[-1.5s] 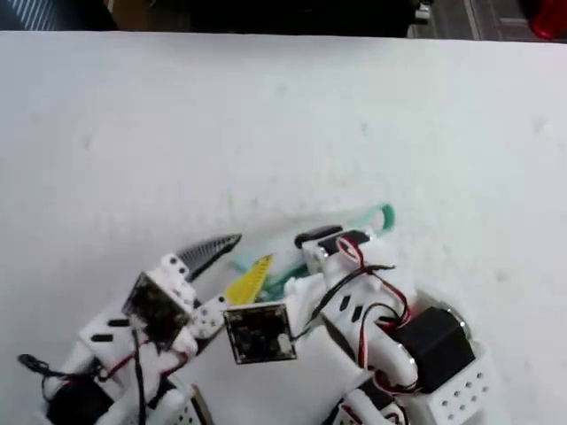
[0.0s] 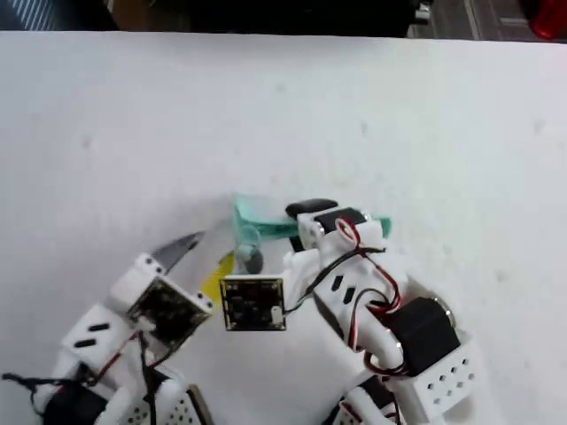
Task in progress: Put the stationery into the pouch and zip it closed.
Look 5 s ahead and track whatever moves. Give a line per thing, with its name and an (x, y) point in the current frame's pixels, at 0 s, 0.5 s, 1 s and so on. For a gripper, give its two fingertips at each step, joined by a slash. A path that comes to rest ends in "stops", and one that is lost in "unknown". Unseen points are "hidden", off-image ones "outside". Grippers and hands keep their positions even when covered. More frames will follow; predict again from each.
translucent zip pouch with teal trim: (299, 248) (299, 255) (299, 261) (295, 256) (287, 243) (279, 233) (271, 224) (263, 217) (260, 217) (264, 224) (262, 227)
left gripper: (205, 232)/(236, 251) (222, 236)/(248, 261) (239, 240)/(260, 271) (248, 234)/(265, 259) (252, 221)/(265, 232) (245, 212)/(257, 219) (235, 205)/(248, 210) (227, 197)/(239, 202) (222, 197)/(238, 207) (226, 202)/(254, 229) (228, 207)/(251, 224)
right gripper: (285, 209)/(285, 246) (279, 218)/(283, 253) (273, 227)/(280, 260) (274, 209)/(277, 249) (278, 173)/(274, 226) (273, 168)/(264, 216) (266, 171)/(254, 210) (256, 170)/(242, 202) (255, 178)/(238, 197) (261, 171)/(245, 186) (261, 169)/(248, 180)

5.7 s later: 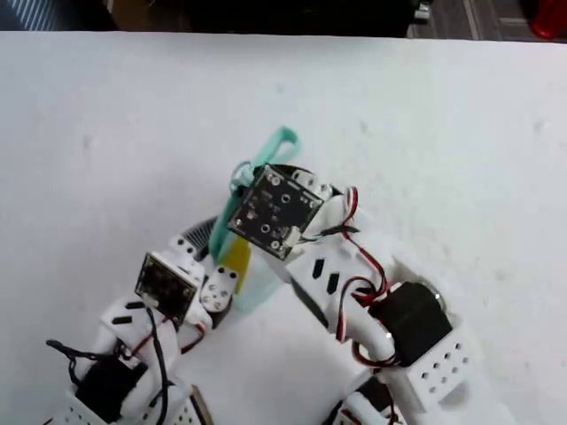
translucent zip pouch with teal trim: (259, 232) (259, 226) (258, 223) (257, 219) (258, 217) (261, 217) (248, 198) (231, 174) (222, 160) (240, 183) (259, 207)
left gripper: (231, 214)/(247, 219) (232, 213)/(248, 216) (227, 216)/(243, 219) (221, 219)/(237, 222) (218, 221)/(234, 224) (220, 221)/(237, 224) (213, 197)/(229, 200) (203, 167)/(218, 169) (205, 148)/(219, 152) (253, 177)/(266, 184) (302, 206)/(312, 216)
right gripper: (260, 166)/(252, 172) (277, 146)/(271, 153) (284, 137)/(277, 144) (290, 127)/(284, 134) (300, 115)/(293, 122) (323, 94)/(316, 101) (360, 103)/(353, 108) (401, 119)/(393, 123) (434, 136)/(426, 138) (438, 155)/(430, 156) (442, 173)/(434, 174)

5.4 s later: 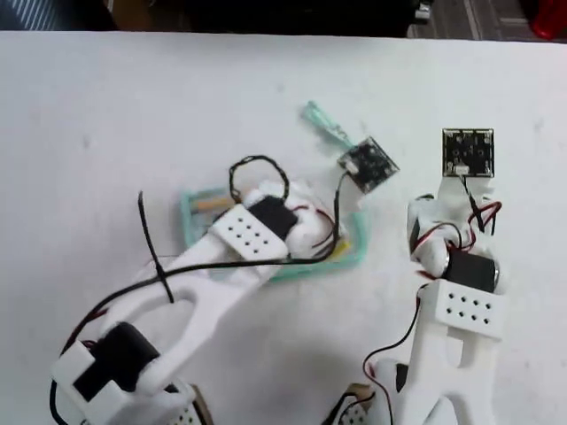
translucent zip pouch with teal trim: (274, 226) (273, 228) (273, 228) (273, 228) (273, 229) (273, 229) (272, 233) stops
left gripper: (341, 228)/(349, 242) (283, 207)/(294, 223) (169, 188)/(175, 191) (145, 186)/(151, 186) (145, 186)/(151, 186) (145, 186)/(151, 186) (145, 186)/(151, 186) (125, 160)/(131, 161) (72, 158)/(79, 159) (13, 247)/(20, 249) (23, 274)/(28, 277)
right gripper: (446, 188)/(438, 188) (425, 182)/(417, 183) (378, 165)/(369, 168) (342, 158)/(331, 161) (343, 169)/(330, 173) (336, 163)/(325, 168) (336, 170)/(326, 174) (358, 160)/(348, 164) (406, 172)/(397, 176) (452, 262)/(442, 266) (462, 352)/(451, 354)

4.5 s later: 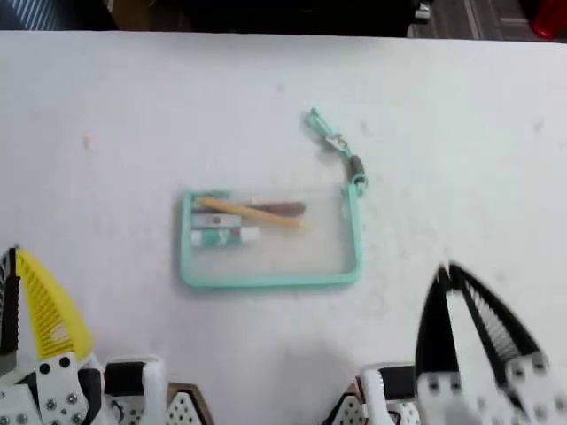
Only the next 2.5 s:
left gripper: (13, 247)/(20, 249) (23, 274)/(28, 277) (99, 189)/(105, 190) (128, 187)/(133, 189) (138, 207)/(144, 208) (151, 251)/(156, 252)
right gripper: (452, 262)/(442, 266) (462, 352)/(451, 354) (413, 220)/(404, 221) (370, 188)/(363, 189) (362, 206)/(355, 208) (359, 254)/(352, 257)

